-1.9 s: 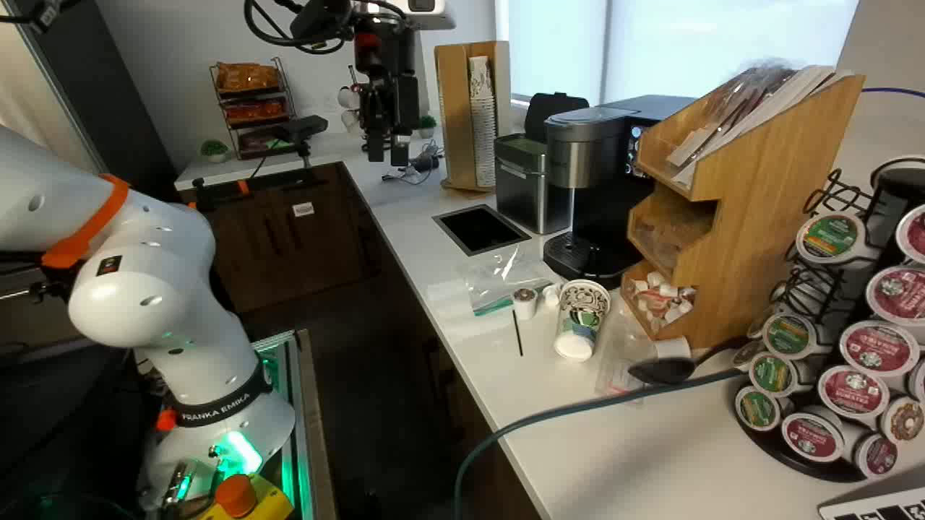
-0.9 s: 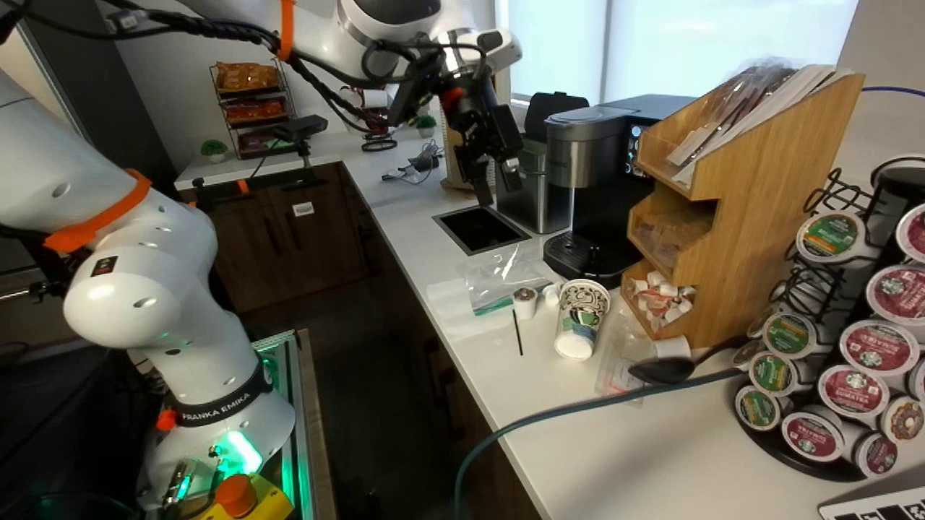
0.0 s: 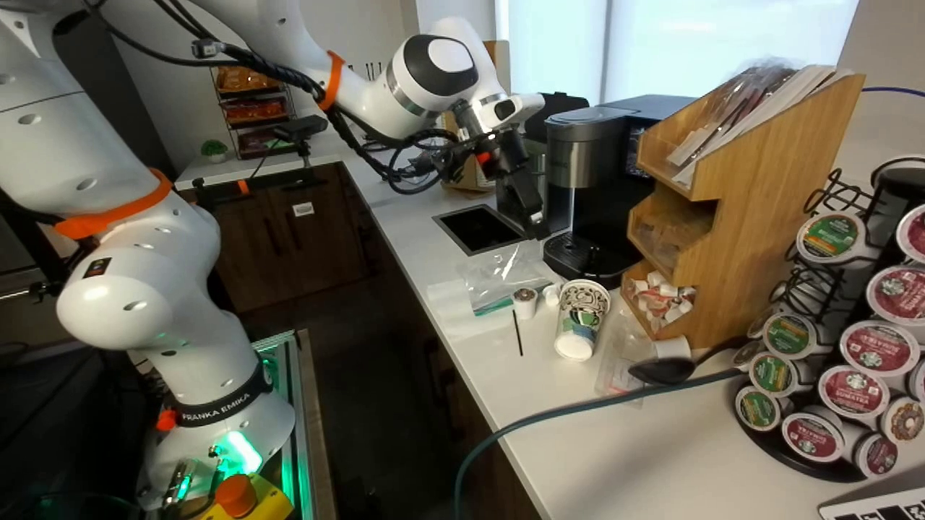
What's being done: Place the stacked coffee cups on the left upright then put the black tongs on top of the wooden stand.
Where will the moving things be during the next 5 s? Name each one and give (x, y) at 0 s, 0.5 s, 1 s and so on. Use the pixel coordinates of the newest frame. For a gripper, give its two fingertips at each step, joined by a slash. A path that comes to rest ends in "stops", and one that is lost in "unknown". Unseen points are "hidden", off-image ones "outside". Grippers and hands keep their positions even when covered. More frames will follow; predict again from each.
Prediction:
stacked patterned paper cups: (581, 319) (581, 319) (581, 319) (581, 319) (581, 319) (580, 314) (569, 287) (550, 283) (559, 289) (567, 279) (554, 280)
black tongs: (588, 279) (588, 279) (588, 279) (588, 279) (588, 279) (581, 272) (565, 242) (551, 231) (555, 228) (561, 217) (558, 219)
gripper: (544, 236)/(534, 237) (555, 244)/(549, 242) (572, 281)/(571, 268) (586, 284)/(585, 270) (575, 305)/(578, 294) (576, 309)/(578, 306) (573, 283)/(573, 282) (535, 292)/(536, 291) (544, 303)/(546, 301) (554, 292)/(556, 290) (539, 293)/(541, 291)

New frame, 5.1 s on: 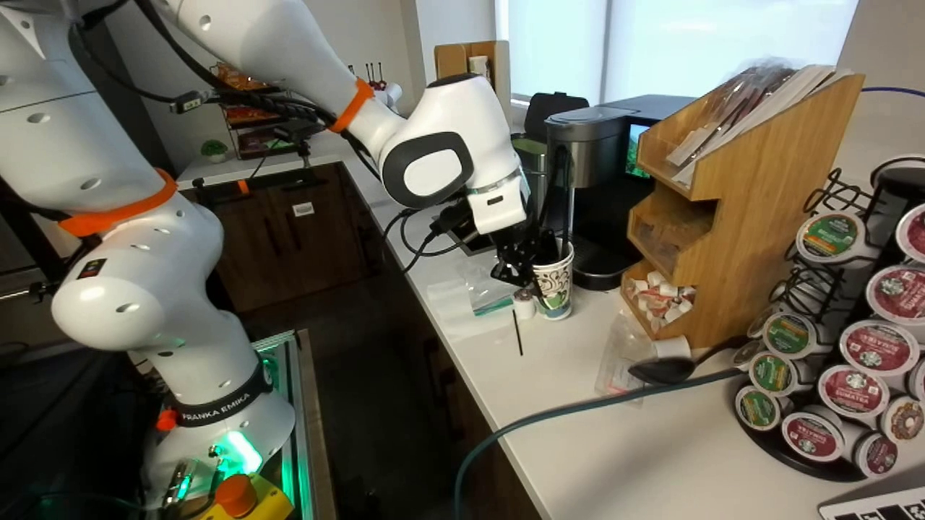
stacked patterned paper cups: (552, 280) (556, 309) (556, 313) (556, 315) (566, 315) (573, 310) (576, 306) (589, 303) (593, 303) stops
black tongs: (558, 220) (571, 252) (576, 257) (581, 260) (586, 257) (591, 251) (599, 247) (615, 245) stops
gripper: (538, 295)/(540, 294) (539, 324)/(541, 322) (538, 331)/(542, 328) (527, 340)/(548, 327) (546, 333)/(547, 332) (559, 322)/(561, 321) (559, 322)/(560, 321) (571, 310)/(573, 309) (573, 315)/(575, 314) (558, 312)/(583, 300) (559, 300)/(601, 274)

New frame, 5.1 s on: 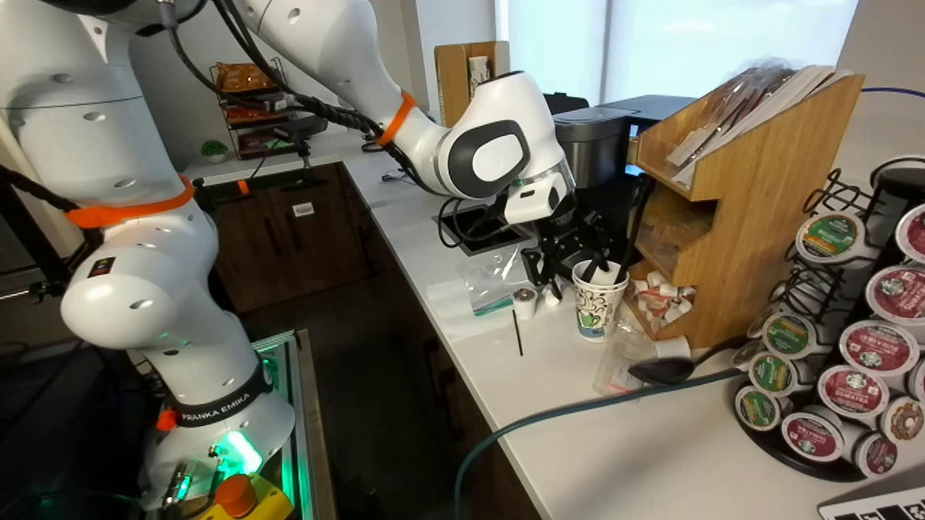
gripper: (560, 297)/(602, 271) (561, 267)/(600, 236) (514, 275)/(544, 242) (507, 275)/(521, 238) (512, 268)/(520, 230) (513, 256)/(499, 223) (516, 244)/(494, 215) (513, 261)/(489, 228) (517, 257)/(493, 225) (523, 238)/(486, 209) (556, 238)/(510, 217)

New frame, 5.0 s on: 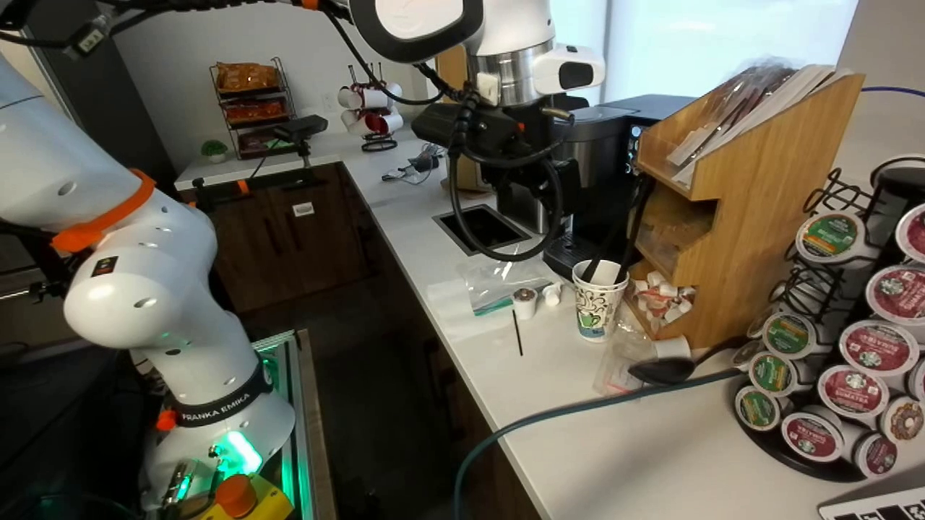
black tongs: (620, 248) (620, 248) (620, 248) (620, 248) (620, 248) (620, 248) (620, 248) (621, 248) (624, 246) (627, 240) (617, 219)
gripper: (556, 238)/(510, 217) (608, 226)/(553, 217) (602, 236)/(551, 226) (602, 233)/(552, 223) (611, 228)/(561, 217) (625, 246)/(578, 228) (635, 253)/(590, 236) (640, 255)/(596, 239) (632, 254)/(610, 246) (634, 243)/(622, 240) (622, 218)/(610, 215)

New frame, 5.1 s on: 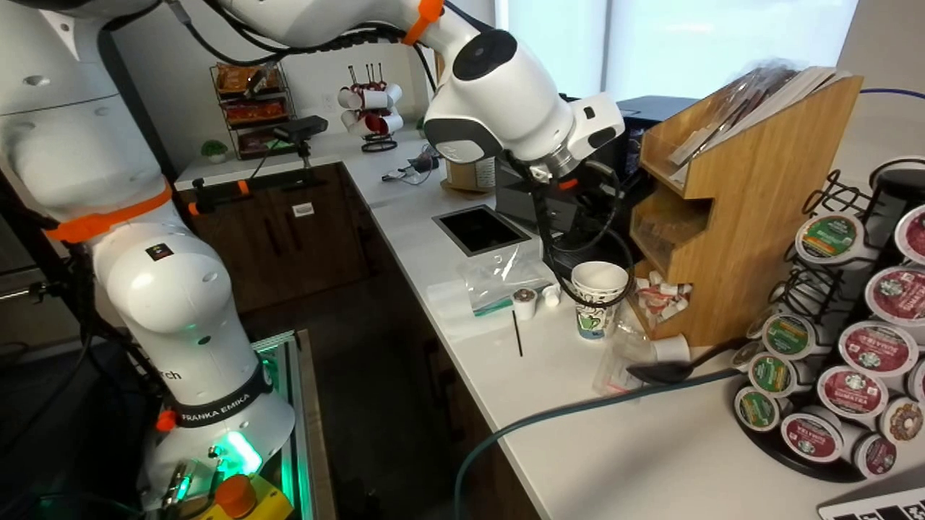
black tongs: (614, 214) (577, 165) (541, 117) (585, 54) (640, 13) (661, 7) (698, 28) (719, 47) (727, 58) (732, 62) (740, 70)
gripper: (613, 220)/(602, 217) (570, 223)/(558, 221) (558, 125)/(546, 127) (615, 54)/(600, 59) (676, 10)/(660, 14) outside outside (767, 51)/(752, 52) (749, 62)/(736, 62) (758, 67)/(744, 66) (756, 76)/(743, 75)

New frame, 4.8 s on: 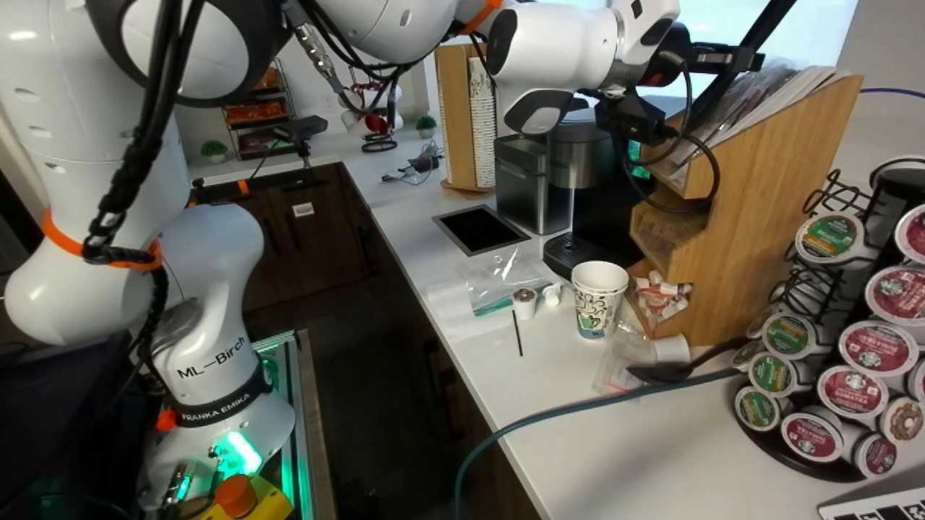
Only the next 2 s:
black tongs: (736, 65) (747, 77) (737, 83) (744, 94) (746, 97)
gripper: (759, 69)/(746, 69) (752, 96)/(739, 94) (748, 109)/(733, 107) (748, 86)/(708, 85) (741, 35)/(696, 46)

